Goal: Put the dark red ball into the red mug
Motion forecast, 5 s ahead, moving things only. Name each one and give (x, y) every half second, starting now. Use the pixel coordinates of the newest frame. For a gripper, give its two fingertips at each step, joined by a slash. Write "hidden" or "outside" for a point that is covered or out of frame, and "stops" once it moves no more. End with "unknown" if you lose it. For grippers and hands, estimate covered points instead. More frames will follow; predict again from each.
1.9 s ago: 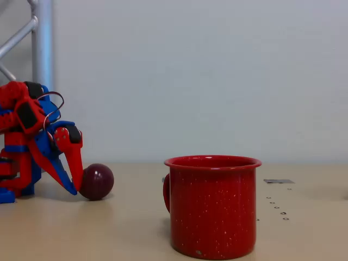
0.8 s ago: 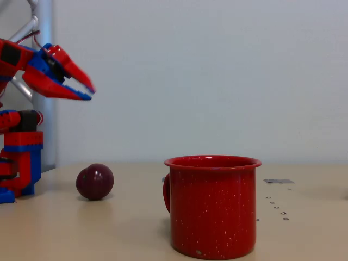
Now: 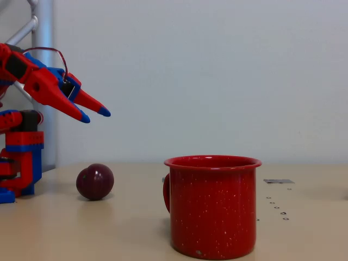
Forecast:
dark red ball: (95, 182) (95, 182) (95, 182) (95, 182) (100, 183) (104, 183) (106, 183) (108, 184) (107, 184) (113, 179) (136, 139)
gripper: (91, 122)/(113, 117) (97, 144)/(114, 144) (91, 166)/(108, 164) (89, 179)/(105, 175) (77, 198)/(97, 191) (87, 194)/(106, 186) (97, 186)/(114, 179) (95, 190)/(113, 182) (104, 198)/(121, 190) (104, 199)/(120, 192) (131, 164)/(154, 152)

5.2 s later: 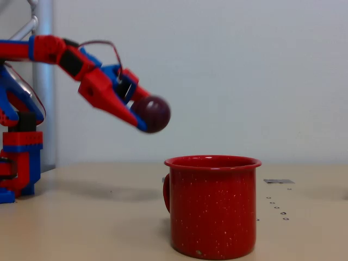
dark red ball: (150, 114) (170, 75) (186, 83) (201, 102) (212, 115) (216, 121) (205, 142) (191, 152) hidden hidden hidden
red speckled mug: (212, 206) (212, 206) (212, 206) (212, 206) (212, 206) (212, 206) (207, 205) (181, 200) (176, 198) (183, 199) (183, 199)
gripper: (148, 131)/(171, 120) (171, 81)/(200, 70) (172, 98)/(209, 86) (181, 126)/(221, 112) (205, 133)/(243, 118) (215, 131)/(249, 118) (187, 171)/(216, 164) (178, 173)/(207, 166) (171, 176)/(202, 168) (176, 160)/(221, 146) (186, 112)/(186, 112)

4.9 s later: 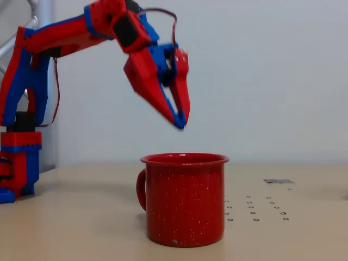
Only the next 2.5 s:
gripper: (186, 128)/(186, 128) (138, 108)/(138, 108) (94, 162)/(94, 162) (82, 194)/(82, 194) stops

